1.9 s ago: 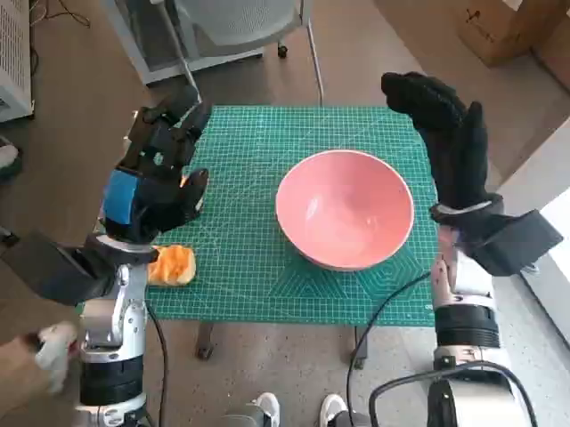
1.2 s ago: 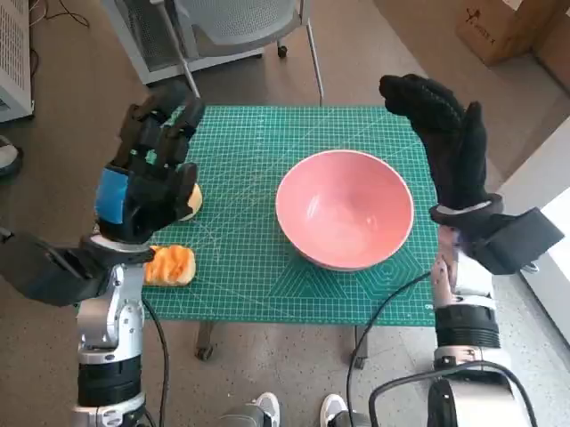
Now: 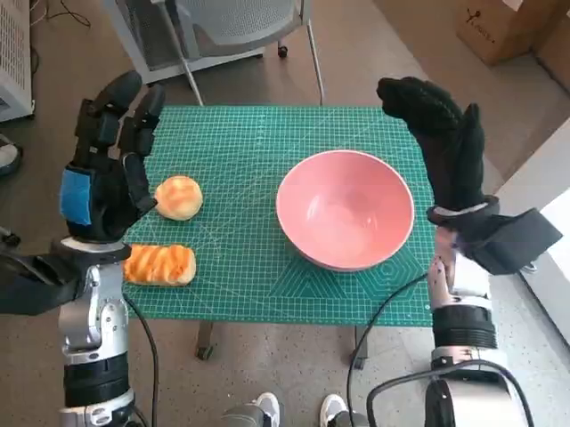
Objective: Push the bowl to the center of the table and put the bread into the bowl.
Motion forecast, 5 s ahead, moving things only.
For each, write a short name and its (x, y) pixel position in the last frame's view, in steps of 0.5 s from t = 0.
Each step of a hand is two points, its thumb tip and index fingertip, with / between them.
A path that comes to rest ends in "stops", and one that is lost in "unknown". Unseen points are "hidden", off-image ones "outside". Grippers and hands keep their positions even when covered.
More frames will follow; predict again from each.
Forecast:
pink bowl: (345, 210) (345, 210) (345, 210) (345, 210) (345, 210) (337, 213) (316, 222) (297, 225) stops
left robot hand: (132, 157)/(136, 75) (137, 160)/(140, 77) (142, 163)/(143, 80) (147, 165)/(146, 83) (147, 168)/(145, 87) (143, 174)/(140, 93) (142, 179)/(138, 99) (139, 181)/(132, 101) (138, 187)/(133, 106) (142, 210)/(134, 122) (146, 233)/(136, 138)
right robot hand: (473, 106)/(380, 85) (478, 112)/(395, 95) (483, 118)/(410, 105) (488, 124)/(425, 115) (468, 133)/(414, 131) (440, 144)/(393, 147) (409, 148)/(366, 151) (387, 131)/(345, 135) (387, 119)/(343, 124) (414, 106)/(353, 102) (441, 93)/(364, 80)

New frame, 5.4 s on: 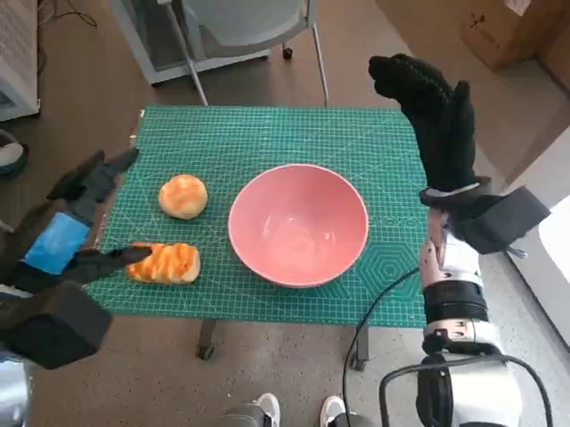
long ridged bread: (159, 265) (159, 265) (159, 265) (159, 265) (159, 265) (159, 265) (161, 261) (165, 262) (168, 238) (207, 204) (255, 198)
left robot hand: (149, 252)/(137, 151) (165, 278)/(177, 184) (162, 285)/(183, 201) (164, 286)/(178, 207) (165, 286)/(180, 219) (166, 286)/(183, 230) (167, 283)/(182, 233) (170, 283)/(185, 237) (175, 262)/(192, 207) (208, 229)/(235, 175) (256, 224)/(285, 171)
right robot hand: (463, 83)/(372, 62) (460, 86)/(370, 67) (461, 88)/(373, 69) (468, 90)/(377, 71) (468, 91)/(378, 73) (469, 93)/(379, 75) (474, 95)/(382, 77) (476, 94)/(383, 77) (476, 96)/(383, 79) (474, 96)/(381, 81) (480, 97)/(385, 81)

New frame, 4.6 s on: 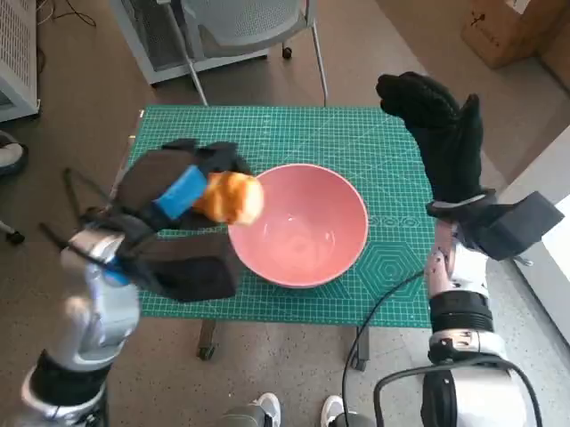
long ridged bread: (216, 197) (264, 198) (289, 210) (280, 237) (287, 249) (296, 223) (300, 218) stops
left robot hand: (216, 222)/(245, 169) (266, 224)/(294, 172) (294, 228)/(325, 171) (290, 234)/(327, 166) (258, 216)/(307, 141) (170, 196)/(180, 101) (142, 203)/(160, 126) (169, 218)/(177, 151) (180, 213)/(191, 153) (186, 215)/(201, 155) (184, 219)/(200, 164)
right robot hand: (474, 96)/(380, 81) (482, 98)/(386, 80) (489, 100)/(392, 80) (495, 102)/(399, 80) (492, 104)/(398, 83) (497, 108)/(401, 85) (488, 108)/(394, 88) (483, 103)/(388, 85) (484, 104)/(389, 87) (494, 102)/(399, 85) (503, 102)/(405, 83)

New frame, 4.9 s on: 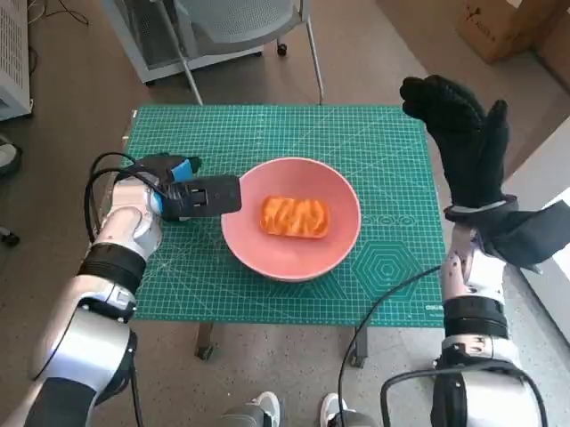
round bread bun: hidden hidden (182, 199) (182, 196) (199, 178) (229, 152) (270, 165) (308, 199) (317, 225) (283, 238) (284, 243)
left robot hand: (184, 219)/(200, 162) (184, 219)/(198, 173) (185, 219)/(198, 179) (186, 217)/(198, 176) (200, 200)/(216, 156) (222, 175)/(247, 126) (260, 186)/(292, 139) (287, 213)/(324, 159) (280, 218)/(315, 140) (266, 187)/(273, 90) (236, 159)/(218, 54)
right robot hand: (501, 101)/(404, 83) (507, 105)/(410, 83) (510, 107)/(412, 84) (511, 108)/(412, 85) (512, 107)/(412, 84) (511, 107)/(410, 84) (502, 108)/(403, 86) (496, 108)/(399, 88) (500, 107)/(403, 85) (499, 106)/(401, 81) (495, 101)/(397, 77)

